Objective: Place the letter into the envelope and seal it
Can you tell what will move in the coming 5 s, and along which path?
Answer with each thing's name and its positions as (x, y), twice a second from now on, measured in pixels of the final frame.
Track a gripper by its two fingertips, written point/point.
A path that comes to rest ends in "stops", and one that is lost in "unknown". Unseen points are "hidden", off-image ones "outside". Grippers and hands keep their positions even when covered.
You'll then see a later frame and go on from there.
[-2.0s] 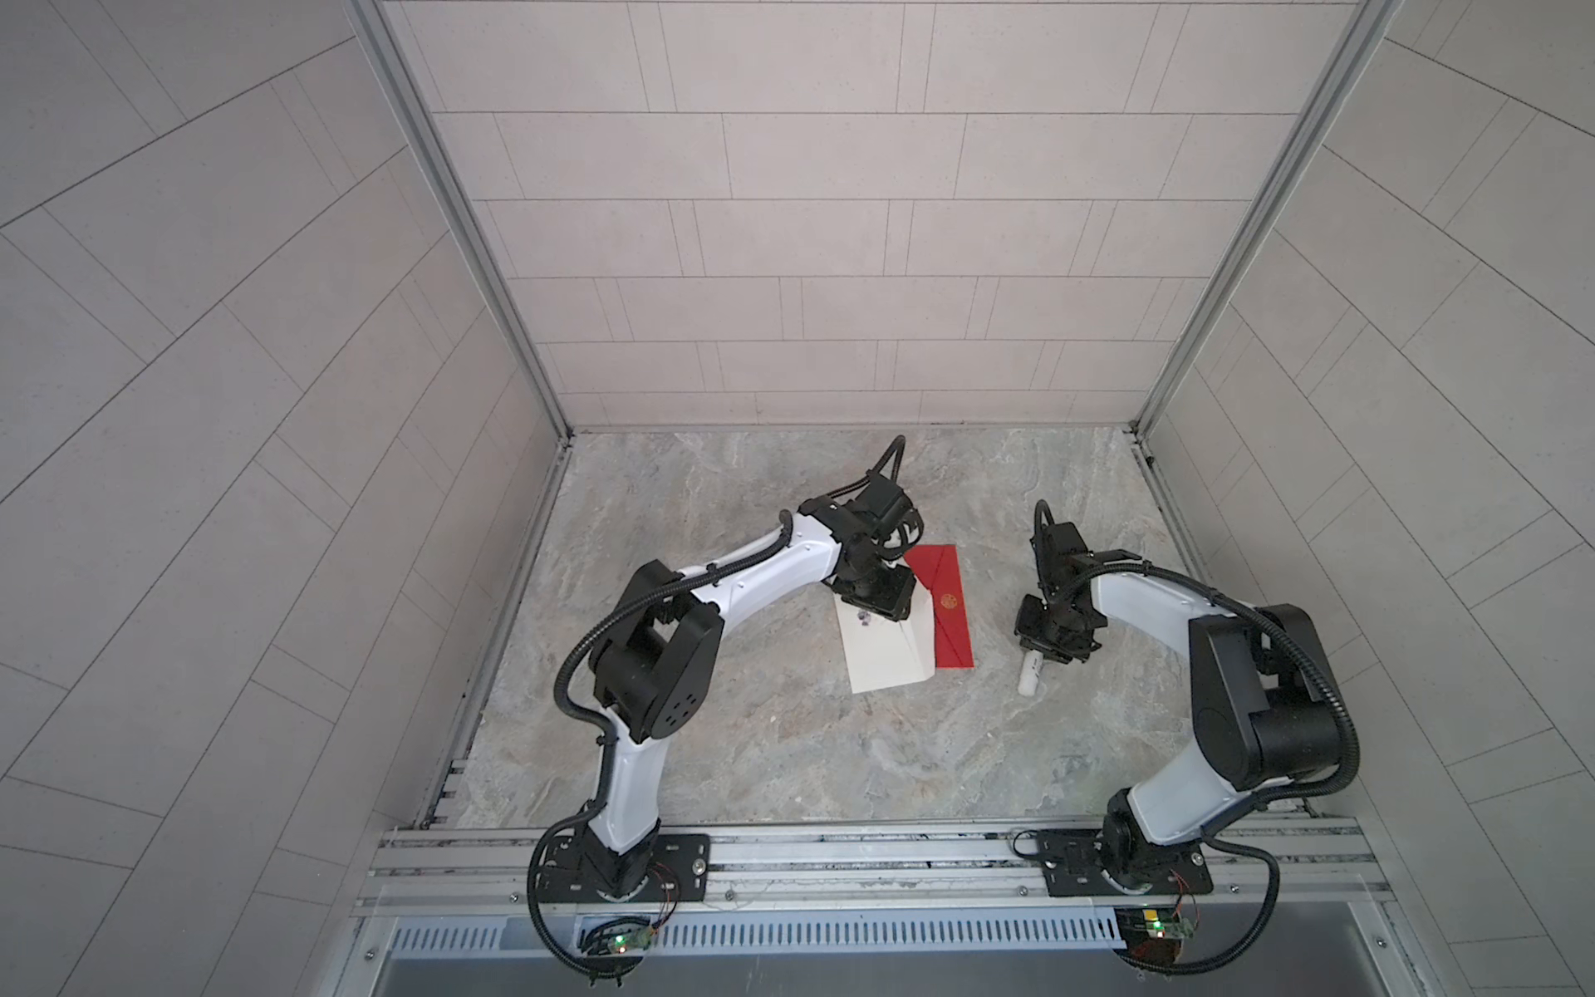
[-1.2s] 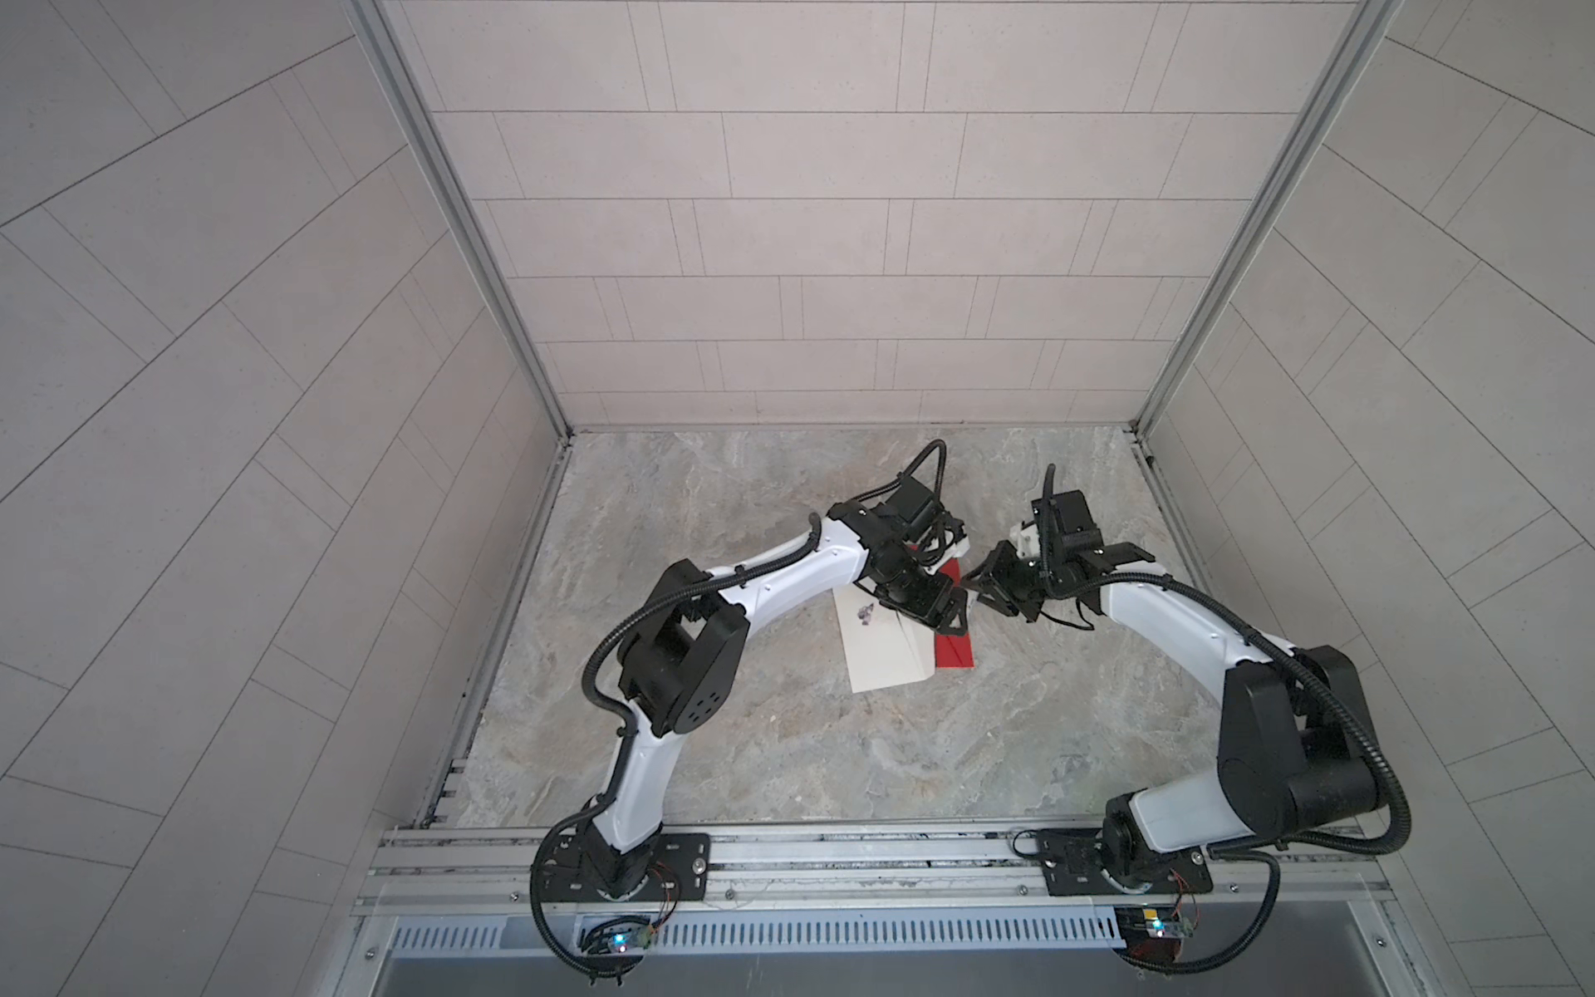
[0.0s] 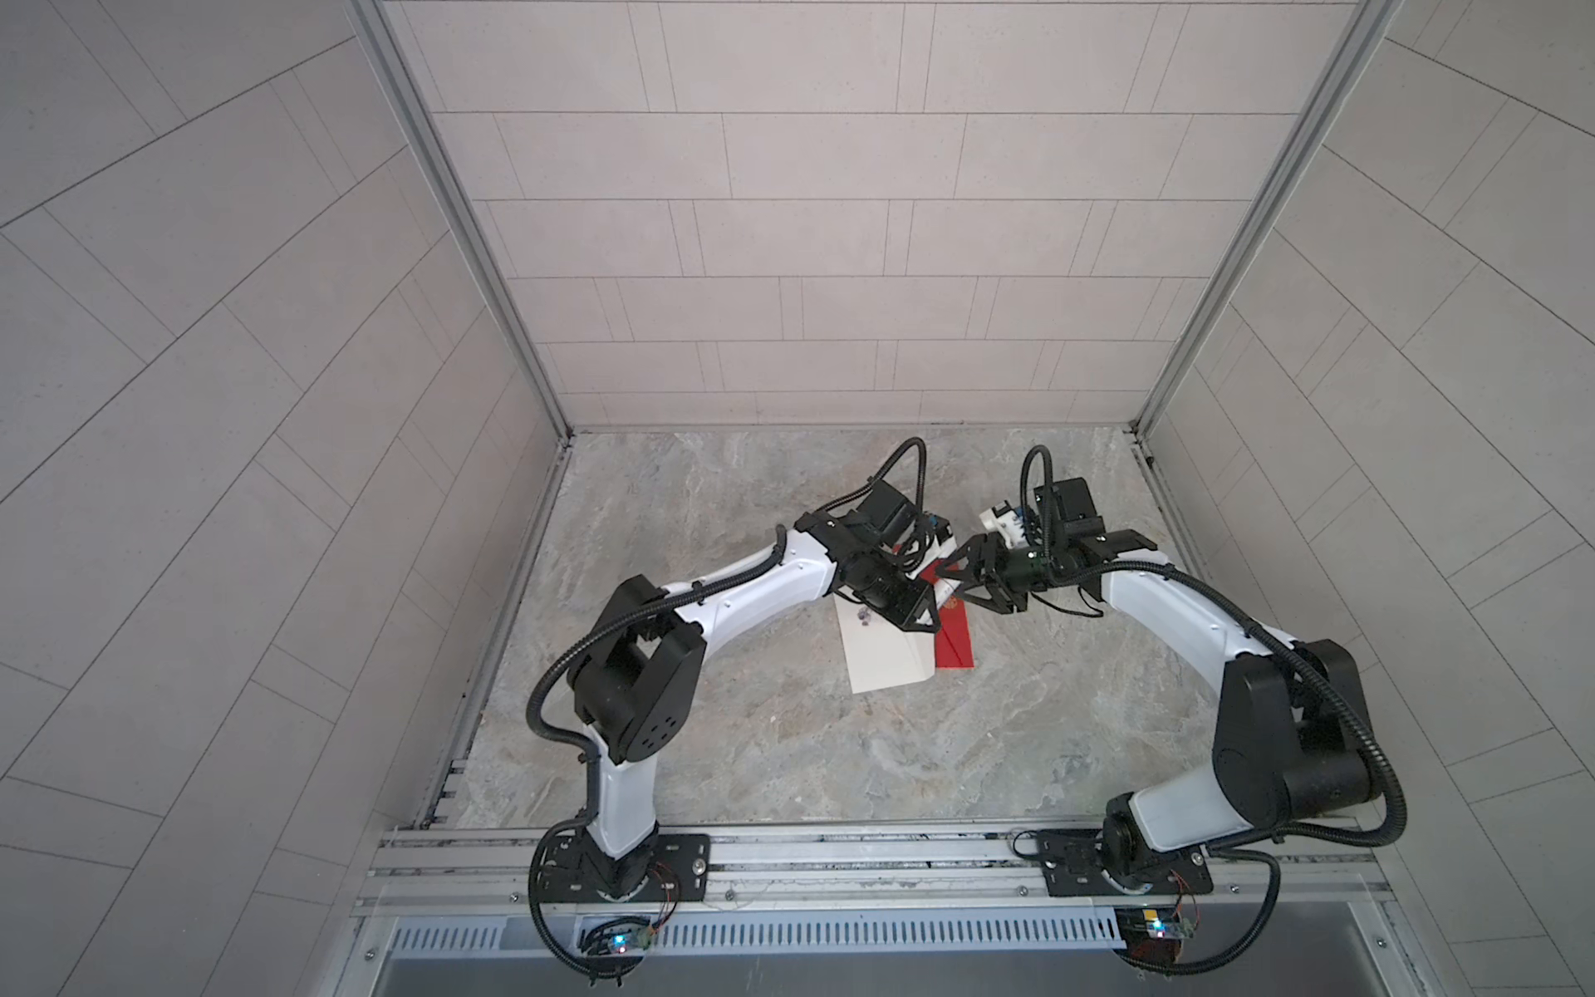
white glue stick: (945, 591) (940, 596) (926, 598) (902, 593) hidden hidden hidden hidden hidden hidden hidden
left gripper: (935, 631)/(937, 618) (930, 636)/(935, 623) (897, 622)/(900, 612) (842, 596)/(842, 586) (844, 608)/(846, 598) (844, 617)/(847, 608) (843, 623)/(848, 615) (847, 626)/(852, 618) stops
right gripper: (945, 571)/(957, 591) (935, 578)/(950, 598) (917, 582)/(931, 599) (897, 581)/(907, 596) (878, 591)/(886, 606) (866, 602)/(875, 617) (866, 610)/(875, 625) (876, 613)/(884, 628) stops

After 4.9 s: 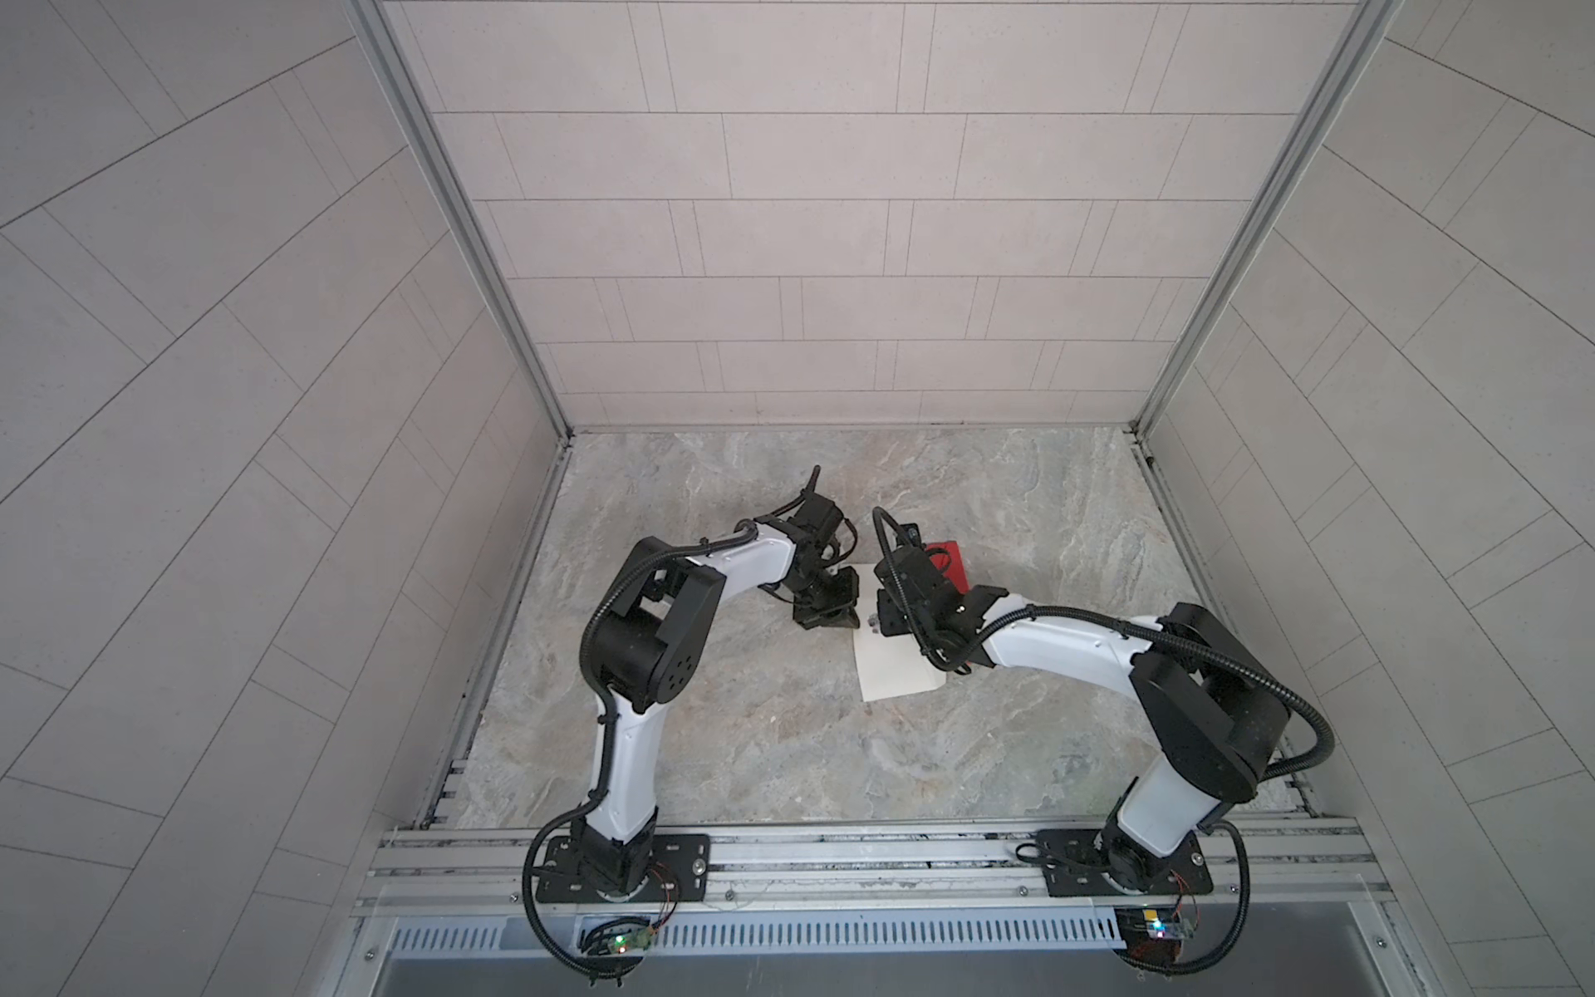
white glue stick: hidden hidden hidden hidden hidden (930, 622) (958, 639) (950, 634) (941, 631) stops
right gripper: (877, 621)/(887, 636) (880, 606)/(887, 621) (870, 616)/(880, 631) (874, 616)/(884, 631) (889, 614)/(897, 629) (920, 607)/(934, 620) (950, 622)/(970, 632) (941, 618)/(962, 627) (927, 607)/(947, 615) (890, 617)/(900, 627) (874, 624)/(887, 634)

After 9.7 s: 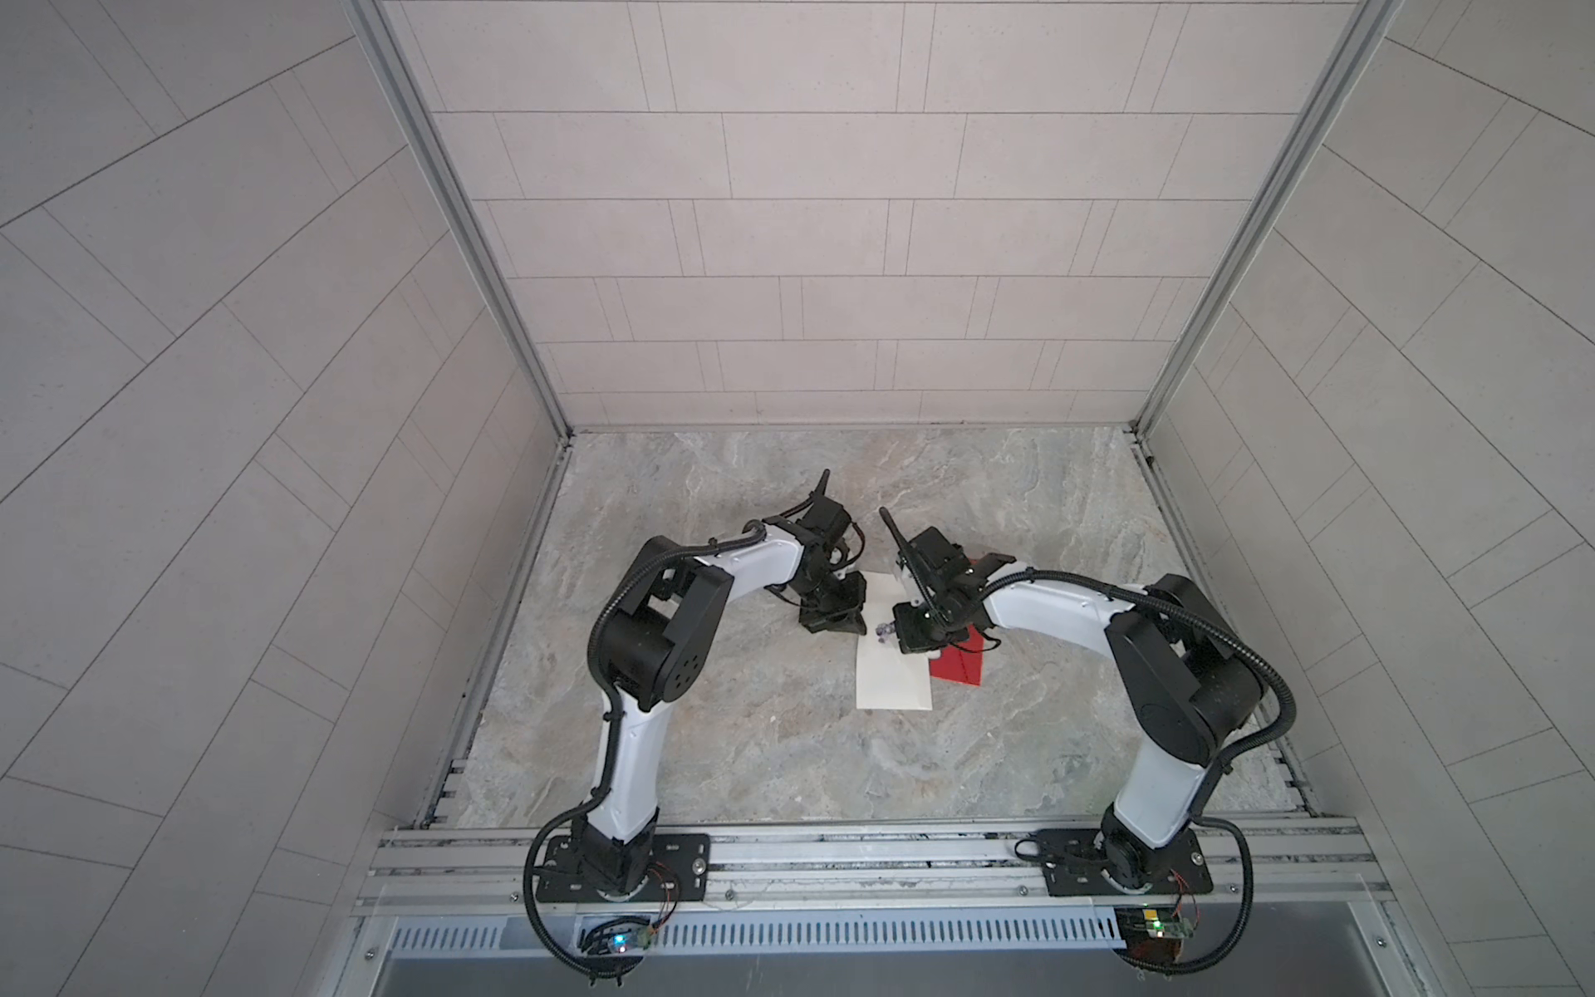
white glue stick: (932, 631) (932, 631) (932, 631) (932, 631) (932, 631) (932, 631) (929, 615) (926, 592) (925, 587) stops
left gripper: (862, 636)/(867, 628) (859, 634)/(864, 626) (863, 622)/(868, 615) (873, 609)/(878, 601) (888, 610)/(893, 602) (889, 620)/(894, 611) (900, 626)/(904, 615) (916, 623)/(921, 612) (930, 617)/(935, 604) stops
right gripper: (895, 643)/(905, 653) (884, 637)/(893, 649) (894, 613)/(906, 626) (909, 605)/(928, 615) (915, 618)/(940, 626) (918, 620)/(941, 627) (917, 602)/(939, 612) (916, 574)/(936, 588) (922, 571)/(939, 586) (918, 562)/(933, 577) (915, 560)/(930, 575)

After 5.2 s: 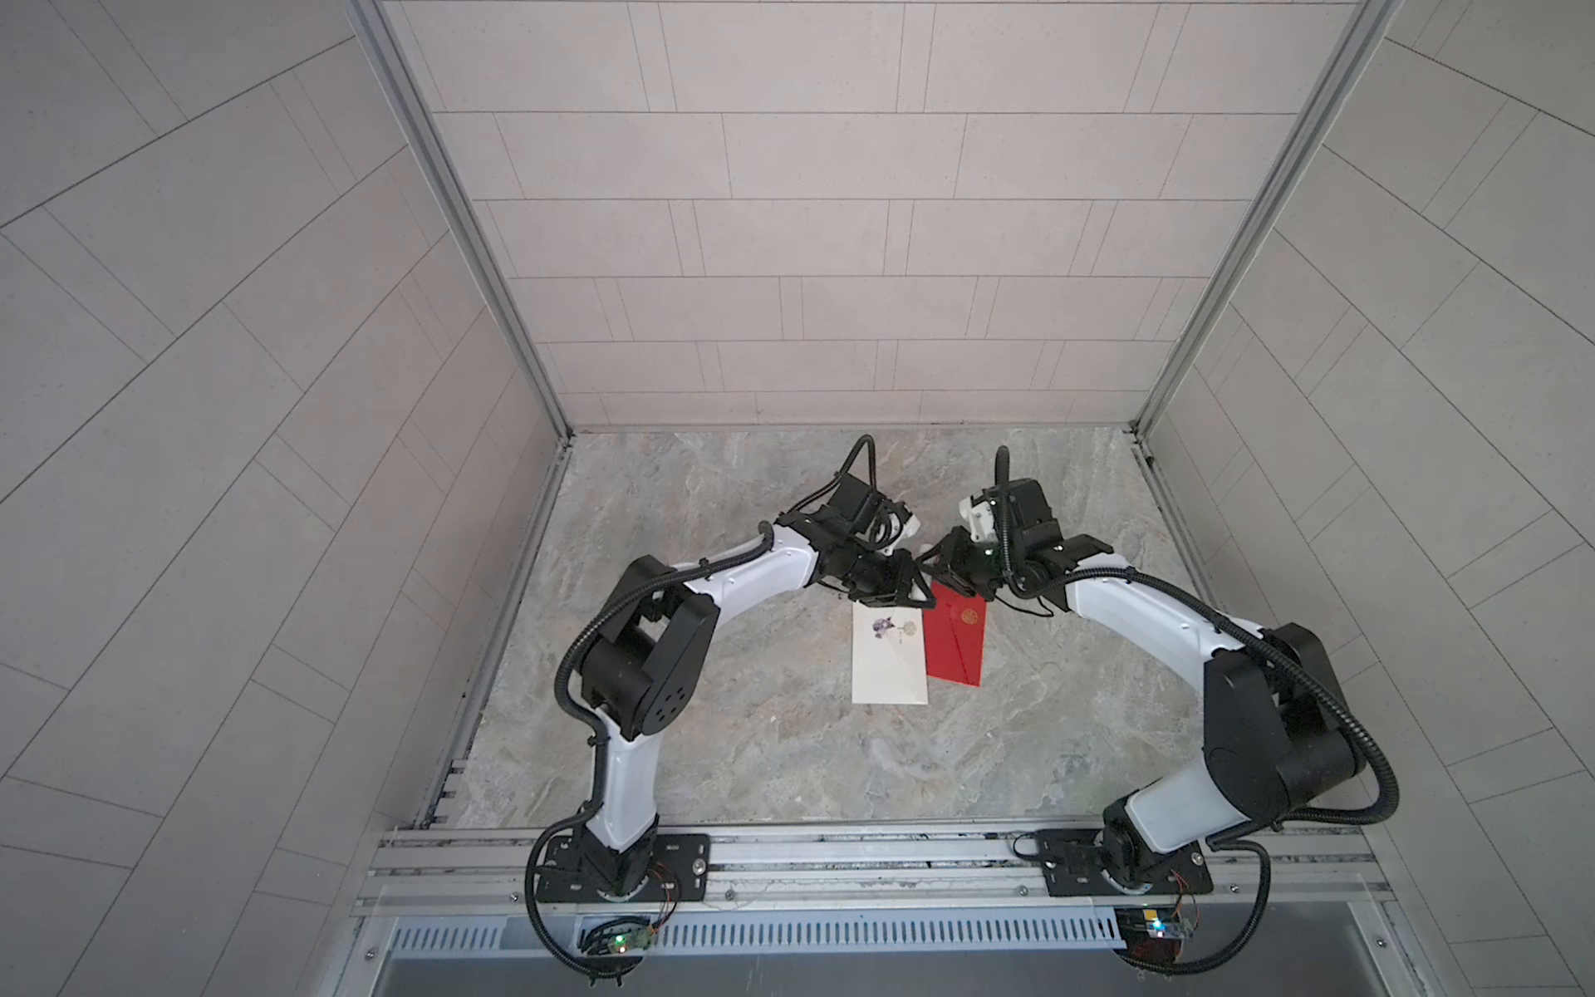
white glue stick: (917, 581) (910, 583) (915, 596) (911, 590) (910, 585) (925, 559) (926, 540) (914, 544) (907, 563) stops
left gripper: (927, 608)/(932, 593) (905, 621)/(912, 608) (910, 633)/(917, 621) (920, 617)/(926, 603) (925, 608)/(931, 594) (938, 568)/(940, 556) (940, 543)/(937, 531) (928, 555)/(927, 543) (917, 586)/(920, 573) stops
right gripper: (915, 561)/(930, 576) (920, 571)/(940, 591) (917, 568)/(932, 583) (919, 568)/(932, 581) (920, 564)/(932, 576) (926, 526)/(935, 539) (936, 507)/(942, 517) (933, 517)/(939, 525) (912, 533)/(917, 541) (900, 546)/(907, 553) (904, 545)/(911, 553)

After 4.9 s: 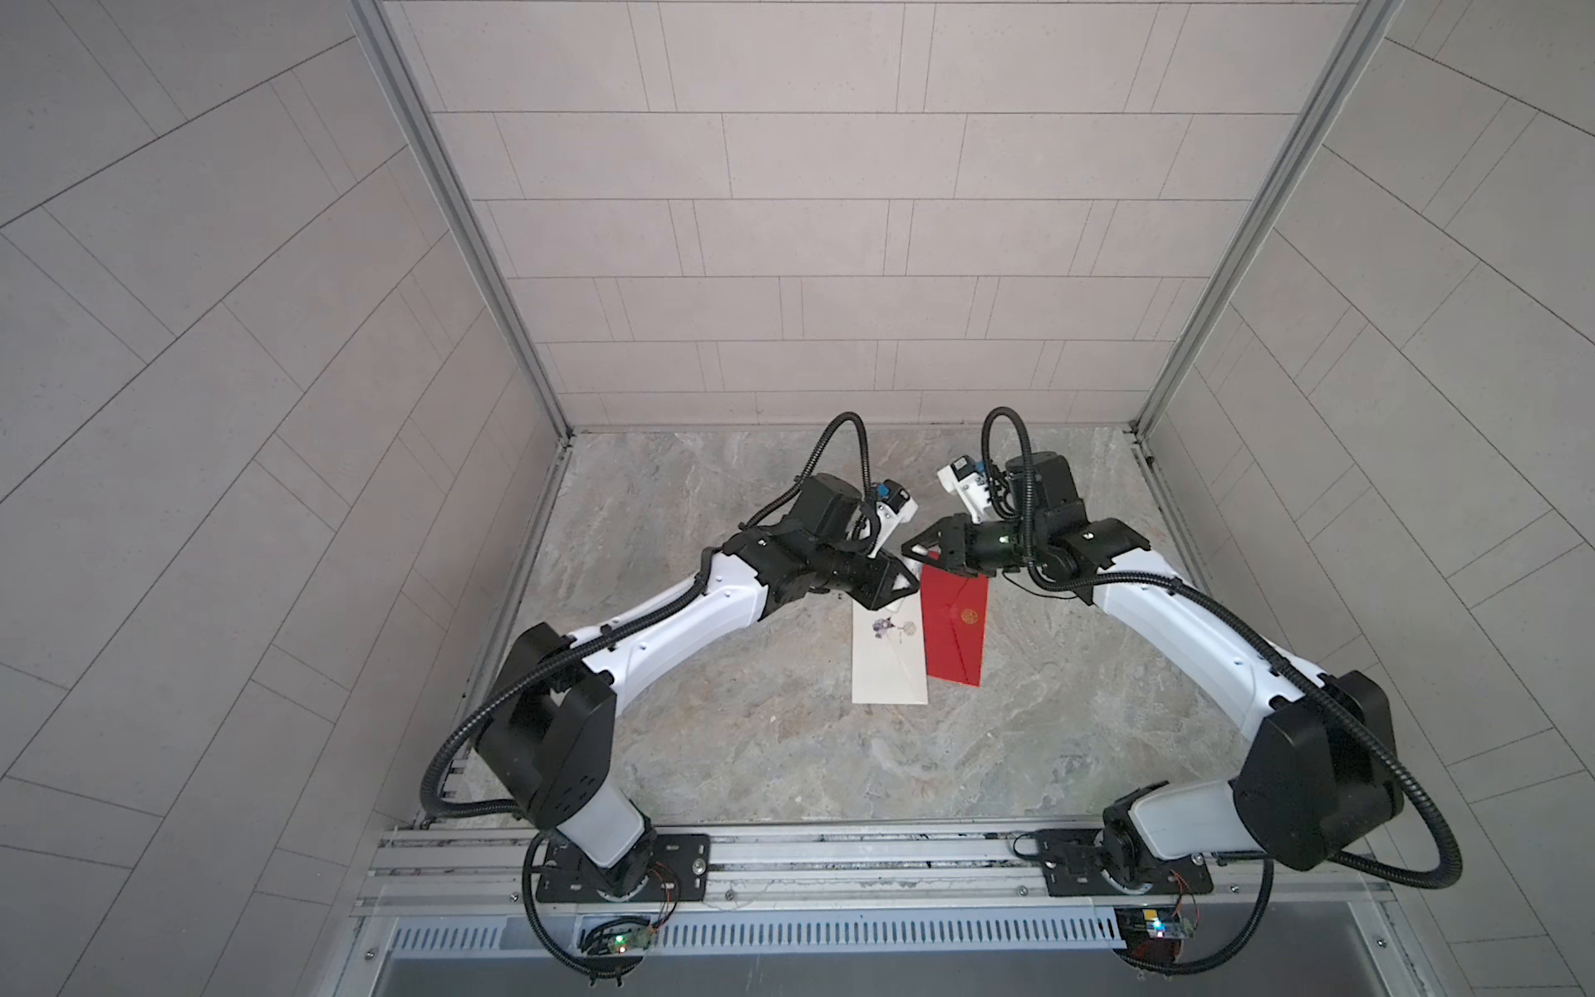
white glue stick: (902, 571) (912, 575) (910, 585) (904, 580) (900, 575) (901, 560) (892, 586) (865, 743) (867, 778) (865, 782) (880, 785)
left gripper: (912, 591)/(917, 578) (926, 588)/(929, 576) (913, 607)/(918, 594) (910, 597)/(915, 584) (908, 590)/(913, 577) (913, 570)/(914, 557) (905, 521)/(905, 511) (895, 494)/(895, 484) (785, 484)/(788, 476) (757, 603)/(757, 572) (751, 615)/(751, 583)
right gripper: (900, 546)/(907, 553) (921, 544)/(928, 553) (924, 515)/(930, 523) (913, 541)/(918, 550) (908, 543)/(913, 553) (916, 530)/(923, 542) (915, 561)/(922, 573) (915, 541)/(920, 548) (862, 710)/(895, 723) (851, 755)/(883, 779) (854, 775)/(887, 798)

